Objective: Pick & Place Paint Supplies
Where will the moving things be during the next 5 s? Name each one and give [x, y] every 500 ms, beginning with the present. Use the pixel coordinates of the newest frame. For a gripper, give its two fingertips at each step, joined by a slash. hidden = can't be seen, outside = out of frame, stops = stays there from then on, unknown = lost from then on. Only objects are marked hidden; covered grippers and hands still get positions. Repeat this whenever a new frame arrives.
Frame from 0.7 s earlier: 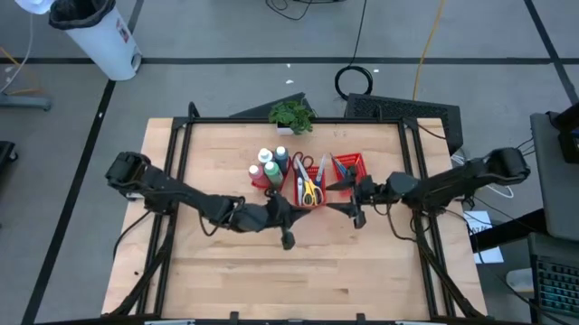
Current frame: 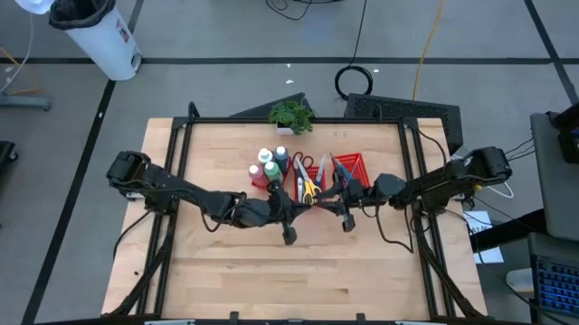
robot's left gripper: [310, 206]/[310, 206] [306, 202]/[307, 209] [291, 206]/[295, 223] [290, 205]/[295, 220] [291, 206]/[294, 222] [241, 189]/[243, 206] [234, 185]/[238, 199] [226, 184]/[228, 198] stops
robot's right gripper: [314, 202]/[313, 196] [318, 185]/[318, 185] [352, 158]/[352, 158] [351, 166]/[352, 165] [348, 166]/[353, 157] [366, 155]/[372, 143] [375, 162]/[380, 149] [388, 165]/[391, 150] [371, 170]/[375, 155] [362, 175]/[366, 161] [361, 178]/[365, 164]

